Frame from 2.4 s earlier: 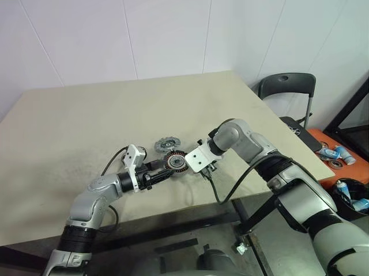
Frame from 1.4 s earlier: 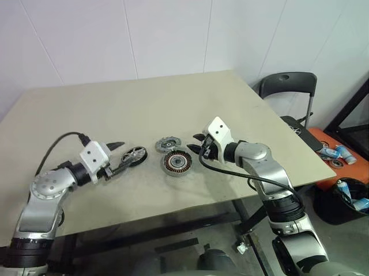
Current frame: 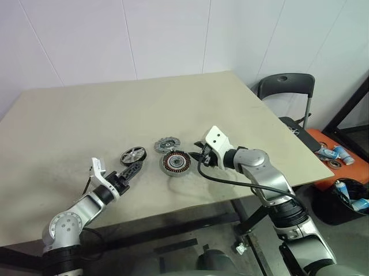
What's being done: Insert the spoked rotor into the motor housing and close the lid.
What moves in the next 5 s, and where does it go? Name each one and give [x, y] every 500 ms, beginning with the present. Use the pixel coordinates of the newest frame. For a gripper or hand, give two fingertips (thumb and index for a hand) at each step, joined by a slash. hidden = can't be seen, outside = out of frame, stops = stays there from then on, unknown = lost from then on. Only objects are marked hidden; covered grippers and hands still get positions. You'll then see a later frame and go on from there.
spoked rotor: [134, 156] [135, 157] [136, 157] [137, 157] [140, 156] [149, 157] [162, 156] [176, 156] [180, 157] stops
left gripper: [142, 162]/[140, 165] [139, 160]/[138, 164] [136, 159]/[135, 163] [133, 158]/[131, 162] [133, 158]/[133, 162] [140, 159]/[139, 163] [153, 158]/[151, 162] [166, 157]/[164, 161] [171, 157]/[169, 161] stops
right gripper: [188, 153]/[194, 143] [189, 155]/[195, 145] [190, 156]/[195, 147] [190, 158]/[195, 148] [191, 158]/[196, 148] [195, 158]/[200, 148] [200, 156]/[206, 147] [202, 156]/[209, 147] [204, 153]/[211, 144] [206, 150]/[213, 141] [207, 149]/[214, 140]

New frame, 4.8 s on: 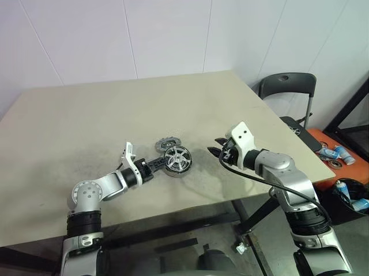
left gripper: [169, 159]/[168, 163] [174, 159]/[173, 162] [172, 158]/[170, 162] [170, 158]/[169, 162] [173, 160]/[171, 163] [173, 160]/[171, 163] [171, 158]/[169, 162] [170, 155]/[169, 160] [168, 148]/[165, 154] [156, 132]/[152, 139] [155, 138]/[151, 144]
right gripper: [207, 148]/[214, 139] [206, 150]/[214, 141] [206, 150]/[213, 142] [205, 152]/[212, 143] [205, 153]/[212, 144] [205, 155]/[212, 146] [205, 156]/[212, 147] [205, 157]/[211, 148] [204, 158]/[211, 149] [204, 158]/[210, 149] [197, 157]/[199, 146]

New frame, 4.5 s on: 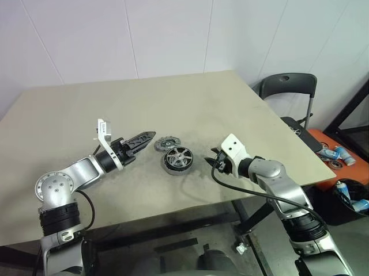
left gripper: [156, 132]/[152, 139] [155, 138]/[151, 144] [154, 144]/[150, 149] [150, 148]/[146, 153] [150, 150]/[146, 155] [151, 151]/[147, 156] [151, 151]/[148, 156] [153, 149]/[149, 154] [154, 149]/[150, 154] [155, 151]/[151, 156] [155, 153]/[152, 158]
right gripper: [204, 158]/[210, 149] [197, 157]/[199, 146] [191, 156]/[187, 143] [190, 159]/[182, 146] [187, 160]/[179, 148] [186, 161]/[179, 151] [185, 160]/[180, 153] [183, 155]/[178, 148] [185, 158]/[180, 151] [187, 161]/[182, 153] [187, 161]/[183, 153]
human hand: outside outside outside outside outside outside [201, 102]/[196, 97] [322, 114]/[317, 110] outside outside [338, 125]/[333, 123]

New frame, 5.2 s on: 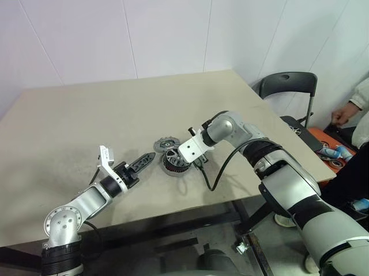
spoked rotor: [178, 158] [177, 160] [176, 161] [180, 161] [179, 160] [179, 160] [179, 160] [184, 156] [185, 157] [190, 156] [190, 158]
round motor housing with copper coils: [176, 163] [176, 163] [175, 163] [179, 163] [178, 163] [178, 163] [178, 163] [184, 159] [184, 160] [189, 159] [189, 160]
gray round lid: [167, 144] [167, 144] [167, 144] [170, 144] [169, 144] [169, 144] [169, 144] [171, 143] [173, 142] [180, 140] [186, 145]
left gripper: [156, 153]/[152, 158] [158, 154]/[154, 159] [161, 155]/[157, 160] [133, 138]/[131, 144] [142, 142]/[139, 148] [144, 147]/[140, 152] [140, 144]/[136, 149] [138, 143]/[134, 148] [139, 140]/[135, 145] [143, 140]/[139, 145] [145, 142]/[141, 147]
right gripper: [187, 161]/[183, 154] [189, 161]/[181, 149] [190, 159]/[179, 144] [209, 140]/[210, 134] [216, 140]/[223, 135] [212, 148]/[225, 140] [210, 149]/[224, 140] [206, 147]/[220, 137] [205, 144]/[219, 135] [207, 144]/[222, 135] [208, 144]/[223, 134]
human hand: [338, 125]/[333, 123] [334, 134]/[328, 132] [356, 152]/[349, 147] outside [366, 158]/[362, 152] [327, 129]/[321, 128] [214, 147]/[202, 149] [184, 150]/[179, 154] [188, 153]/[182, 156] [195, 152]/[189, 158] [193, 161]/[180, 152]

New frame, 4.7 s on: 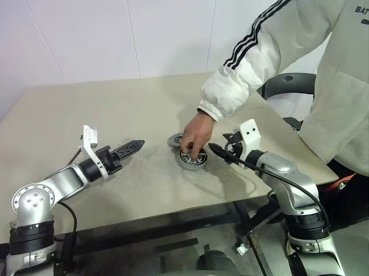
spoked rotor: [193, 156] [187, 159] [181, 162] [179, 163] [178, 163] [176, 163] stops
round motor housing with copper coils: [192, 159] [186, 161] [180, 164] [178, 165] [178, 165] [176, 166] stops
gray round lid: [180, 141] [191, 148] [202, 156] [204, 158] [204, 158] [202, 158] [202, 158] hidden hidden hidden [200, 158]
left gripper: [145, 141]/[141, 146] [145, 142]/[141, 147] [145, 143]/[141, 148] [146, 144]/[142, 149] [150, 144]/[146, 149] [151, 148]/[148, 153] [146, 150]/[142, 155] [145, 146]/[141, 151] [148, 148]/[144, 153] [150, 150]/[147, 155] [153, 150]/[150, 155]
right gripper: [208, 144]/[223, 135] [208, 144]/[223, 134] [209, 143]/[223, 134] [206, 147]/[219, 135] [198, 156]/[206, 141] [186, 160]/[188, 146] [176, 141]/[178, 136] [168, 155]/[171, 150] [187, 156]/[189, 155] [205, 157]/[207, 159] [209, 160]/[211, 165]
human hand: [194, 159]/[184, 152] [192, 163]/[177, 152] [189, 166]/[170, 152] [229, 145]/[215, 139] [323, 142]/[317, 138] [365, 162]/[360, 156] outside [361, 143]/[356, 138] outside outside outside

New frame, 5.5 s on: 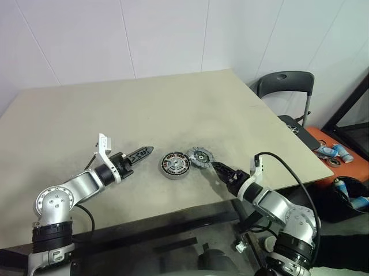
gray round lid: [200, 158] [200, 155] [201, 157] [201, 156] [199, 154] [193, 144] [188, 151] [182, 159] [178, 164] [185, 158] [192, 153]
left gripper: [154, 147]/[150, 152] [151, 147]/[148, 152] [151, 145]/[147, 150] [152, 143]/[149, 148] [151, 144]/[147, 149] [150, 145]/[146, 151] [153, 143]/[150, 149] [156, 141]/[153, 147] [159, 140]/[155, 145] [155, 138]/[152, 143] [152, 136]/[149, 141]
right gripper: [212, 162]/[215, 168] [200, 152]/[202, 159] [197, 161]/[199, 164] [202, 157]/[204, 162] [205, 154]/[206, 159] [200, 150]/[202, 153] [195, 160]/[197, 158] [189, 171]/[193, 163] [186, 183]/[190, 172] [201, 174]/[205, 168] [216, 165]/[219, 165]

